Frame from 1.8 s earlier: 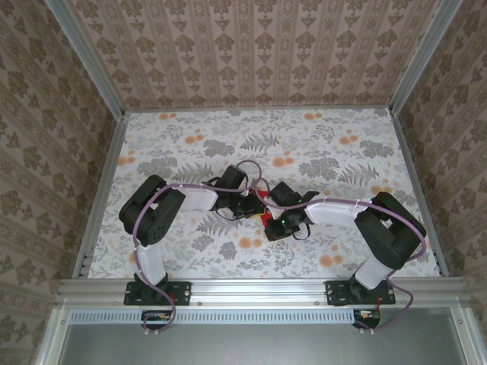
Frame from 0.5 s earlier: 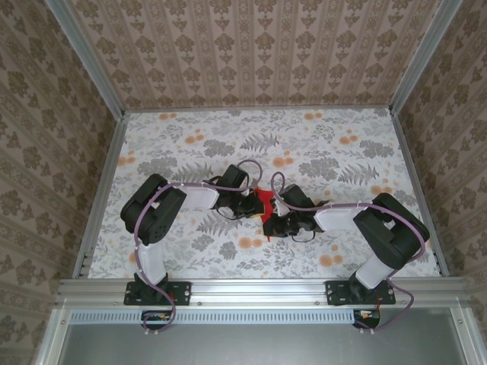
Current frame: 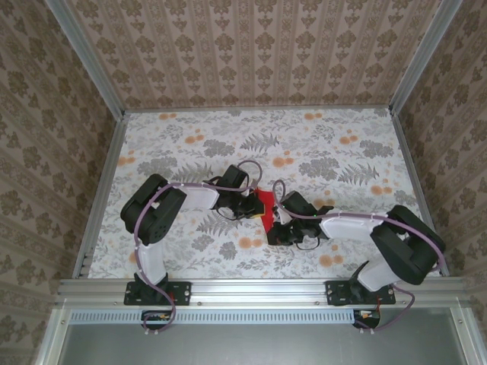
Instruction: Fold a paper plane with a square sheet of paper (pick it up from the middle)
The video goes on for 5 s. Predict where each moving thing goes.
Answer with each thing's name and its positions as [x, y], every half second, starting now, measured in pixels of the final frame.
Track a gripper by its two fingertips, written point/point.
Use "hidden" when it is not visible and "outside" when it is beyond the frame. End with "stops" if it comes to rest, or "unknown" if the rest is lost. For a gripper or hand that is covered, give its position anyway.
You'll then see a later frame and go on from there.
robot's left gripper: [262, 214]/[263, 213] [262, 214]/[263, 213] [259, 203]/[262, 203] [263, 205]/[265, 205] [263, 209]/[264, 209] [262, 210]/[263, 210] [256, 204]/[258, 203] [242, 191]/[246, 191] [239, 193]/[252, 191] [259, 210]/[274, 208] [258, 215]/[269, 215]
robot's right gripper: [268, 242]/[269, 242] [264, 229]/[265, 229] [267, 232]/[269, 232] [271, 238]/[272, 238] [271, 238]/[273, 238] [272, 238]/[273, 239] [272, 239]/[274, 239] [272, 238]/[275, 239] [282, 203]/[297, 207] [301, 208]/[318, 215] [303, 209]/[319, 216]

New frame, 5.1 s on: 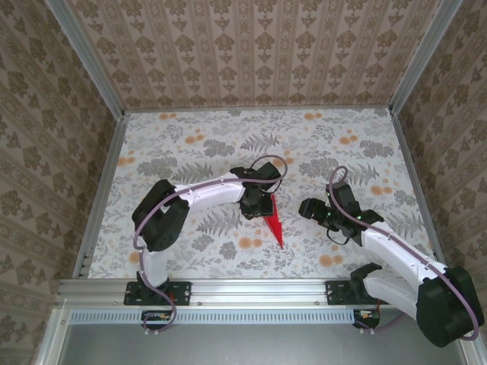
red paper plane: [270, 215] [271, 213] [270, 205] [266, 209] [264, 211] [263, 211] [263, 212] [263, 212] [265, 212] [276, 209] [275, 207]
robot's left gripper: [257, 215]/[266, 215] [262, 215]/[262, 215] [260, 197]/[260, 197] [257, 206]/[257, 206] [254, 209]/[254, 209] [253, 210]/[253, 210] [253, 210]/[253, 210] [253, 211]/[253, 211] [249, 212]/[254, 210] [219, 202]/[233, 197] [204, 208]/[226, 200]
robot's right gripper: [303, 209]/[319, 217] [302, 209]/[319, 217] [291, 204]/[303, 209] [273, 212]/[281, 214] [263, 210]/[271, 210] [260, 215]/[272, 215] [257, 217]/[269, 218] [259, 225]/[270, 225] [266, 221]/[267, 221] [279, 216]/[281, 216] [277, 215]/[282, 215]

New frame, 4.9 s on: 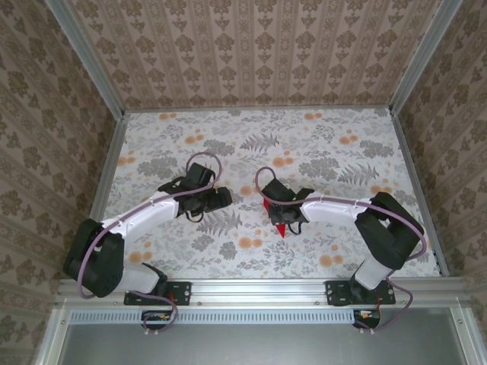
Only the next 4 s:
red paper plane: [275, 208] [273, 206] [272, 199] [268, 185] [266, 176] stops
robot's left gripper: [205, 207]/[226, 200] [202, 208]/[226, 200] [200, 209]/[224, 201] [199, 212]/[223, 204] [198, 212]/[222, 204] [184, 189]/[210, 182] [134, 182]/[162, 173] [136, 185]/[164, 181] [146, 176]/[172, 175]
robot's right gripper: [277, 215]/[281, 215] [275, 216]/[281, 215] [271, 202]/[272, 202] [267, 185]/[269, 185] [265, 184]/[269, 184] [260, 155]/[282, 157] [332, 161]/[361, 169] [343, 172]/[371, 179] [332, 166]/[359, 169]

